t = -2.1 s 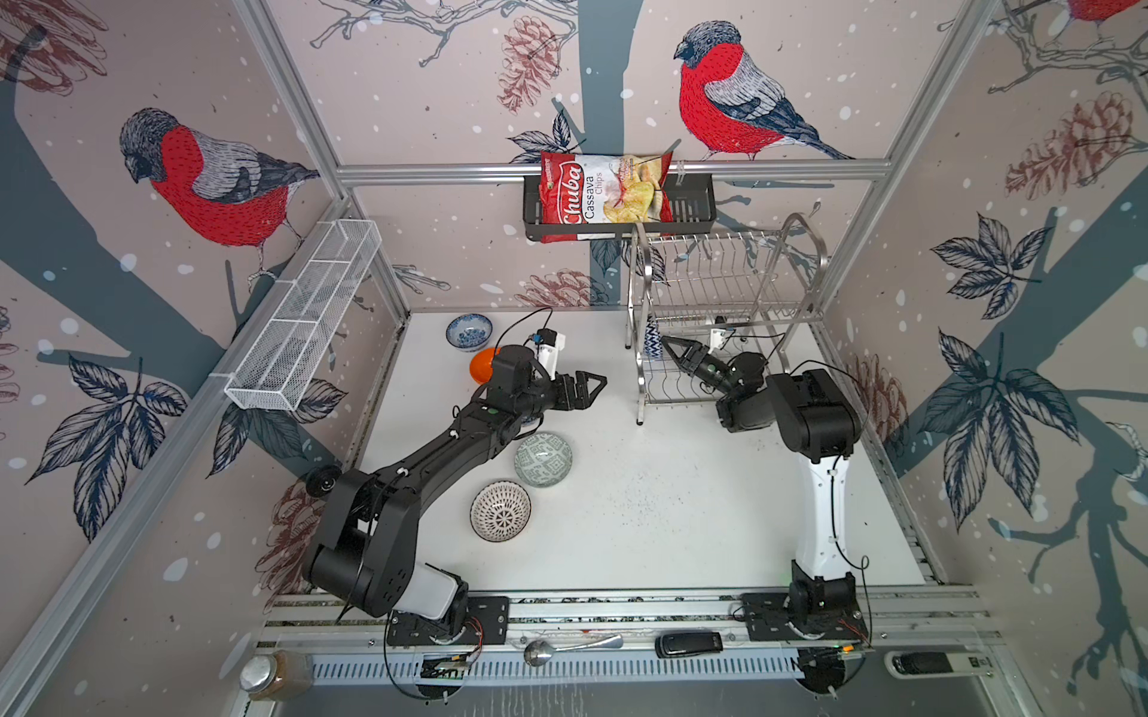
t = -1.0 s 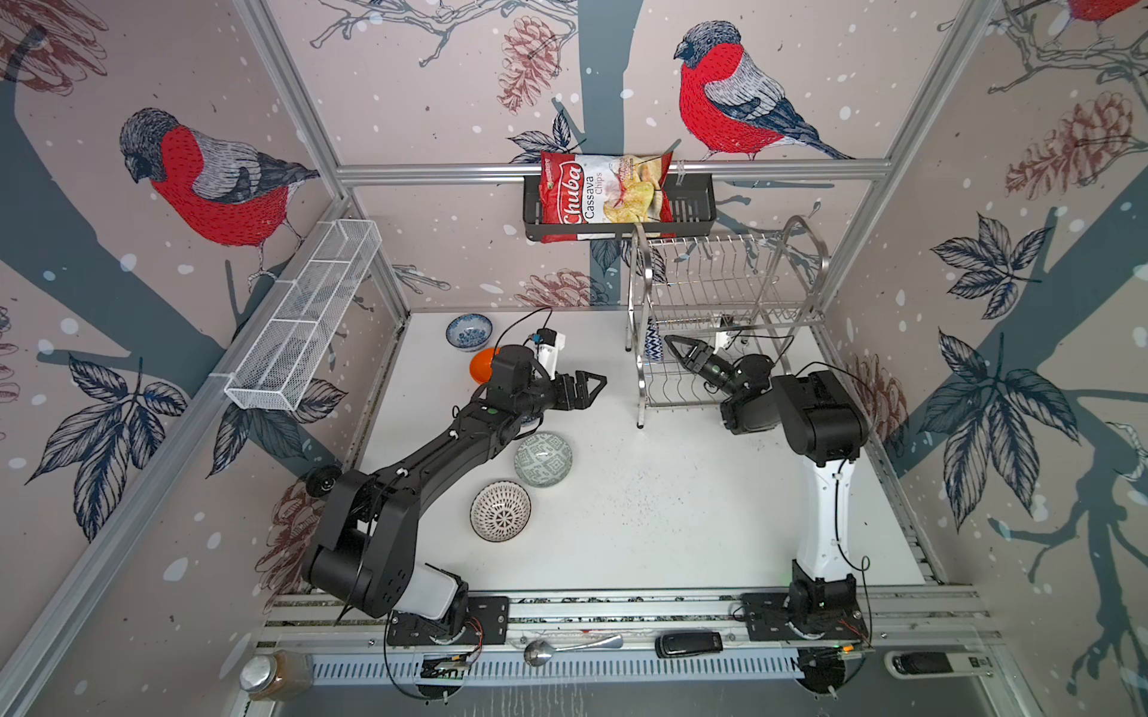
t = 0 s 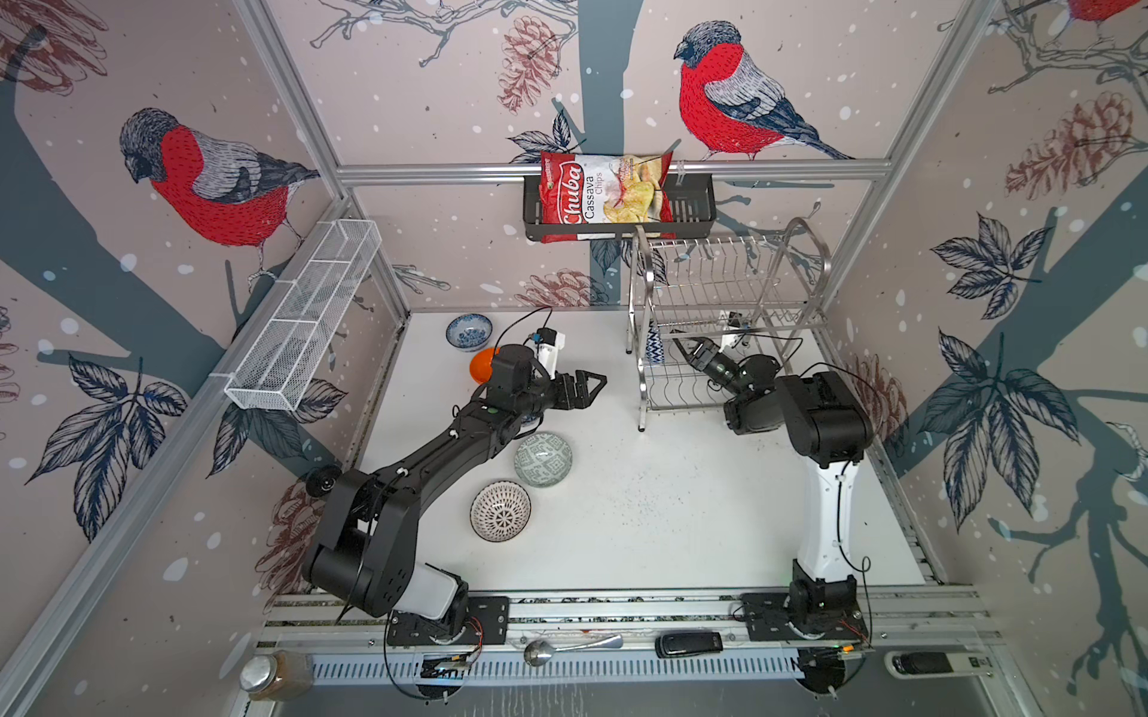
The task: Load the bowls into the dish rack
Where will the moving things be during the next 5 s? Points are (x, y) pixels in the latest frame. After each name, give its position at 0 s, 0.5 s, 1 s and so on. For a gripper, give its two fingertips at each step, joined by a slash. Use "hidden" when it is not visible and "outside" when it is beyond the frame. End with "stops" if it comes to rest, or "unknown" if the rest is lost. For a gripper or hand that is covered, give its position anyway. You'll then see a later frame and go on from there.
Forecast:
robot's right gripper: (671, 332)/(672, 334) (669, 327)/(672, 328) (668, 327)/(674, 327) (671, 326)/(682, 330) (678, 324)/(691, 333) (682, 333)/(695, 344) (687, 350)/(702, 362) (697, 363)/(719, 376) (757, 372)/(791, 394) (780, 372)/(816, 396) (753, 364)/(789, 383)

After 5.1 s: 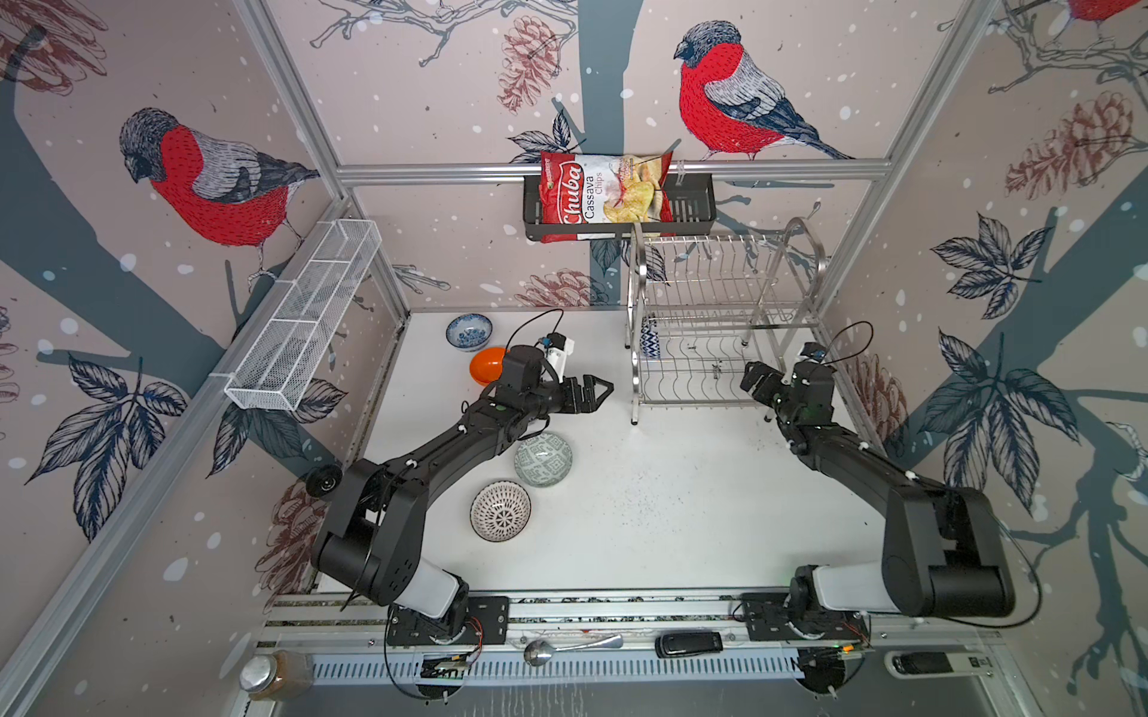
robot's left gripper: (582, 388)/(612, 387) (568, 381)/(599, 378) (526, 372)/(558, 360) (470, 408)/(485, 377) (472, 421)/(483, 389) (468, 426)/(478, 395) (465, 427)/(472, 395) (458, 388)/(468, 364) (464, 380)/(479, 363) (469, 381)/(481, 371) (473, 381)/(478, 377)
robot's right gripper: (748, 365)/(785, 383) (741, 368)/(779, 385) (692, 370)/(735, 376) (577, 391)/(620, 376) (524, 369)/(562, 353) (510, 354)/(541, 344) (505, 354)/(531, 348) (505, 357)/(531, 351) (511, 352)/(537, 347) (515, 351)/(542, 346) (517, 358)/(544, 353)

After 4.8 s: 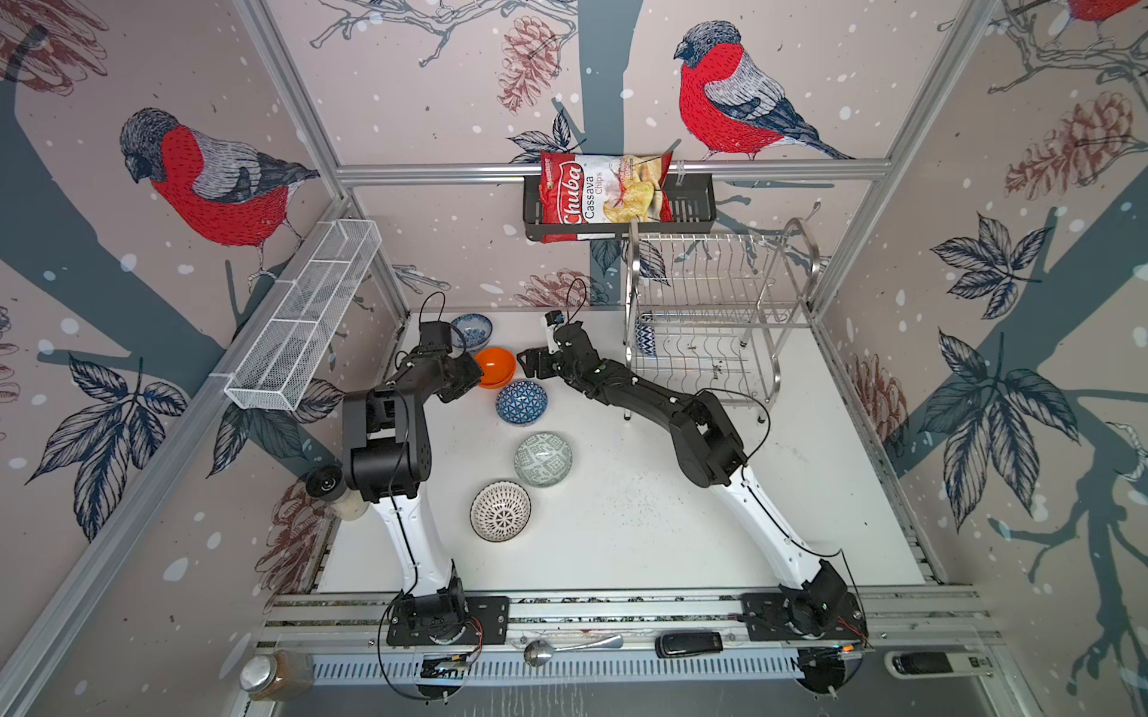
orange bowl: (493, 366) (493, 363) (499, 355) (534, 372) (600, 426) (629, 455) stops
robot's left gripper: (472, 382)/(479, 378) (473, 378)/(475, 376) (466, 354)/(468, 353) (506, 381)/(508, 380) (574, 425)/(577, 425) (604, 450)/(606, 451) (606, 439)/(621, 441) (531, 384)/(573, 377) (515, 388)/(546, 378) stops
robot's right gripper: (516, 356)/(543, 351) (516, 346)/(545, 342) (518, 339)/(548, 334) (559, 365)/(595, 358) (648, 396)/(688, 394) (670, 420)/(711, 419) (666, 432)/(707, 430) (638, 436)/(680, 425) (601, 459)/(636, 443) (596, 466)/(618, 455) (604, 465)/(611, 461)

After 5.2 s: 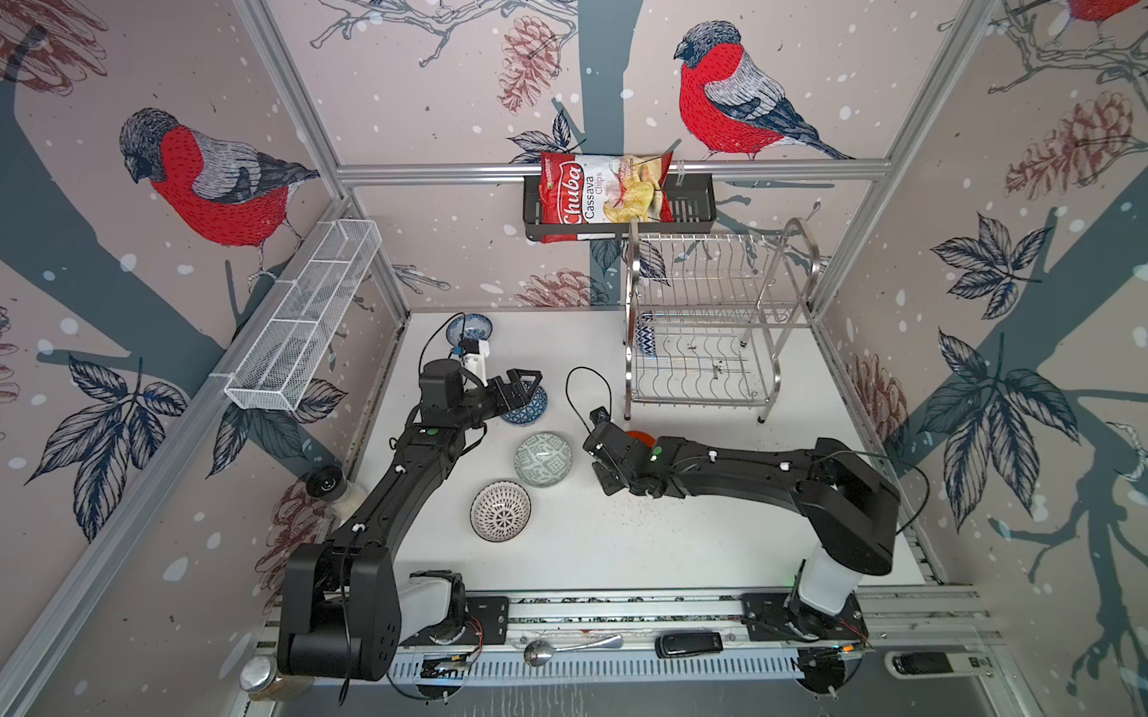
orange bowl: (633, 454) (649, 428) (685, 405) (709, 384) (703, 376) (695, 375) (686, 367) (679, 359) (672, 351) (669, 346) (667, 341)
robot's left gripper: (512, 386)/(540, 375) (514, 388)/(541, 377) (554, 368)/(579, 360) (586, 367)/(611, 362) (595, 375)/(621, 371) (601, 377)/(627, 374) stops
robot's right gripper: (607, 462)/(611, 460) (634, 435)/(636, 434) (692, 398)/(694, 398) (703, 379)/(704, 379) (700, 370)/(701, 370) (695, 368)/(696, 369) (689, 360)/(690, 360) (683, 348)/(683, 349) (679, 342)/(679, 342) (676, 334)/(676, 334) (674, 327)/(674, 328)

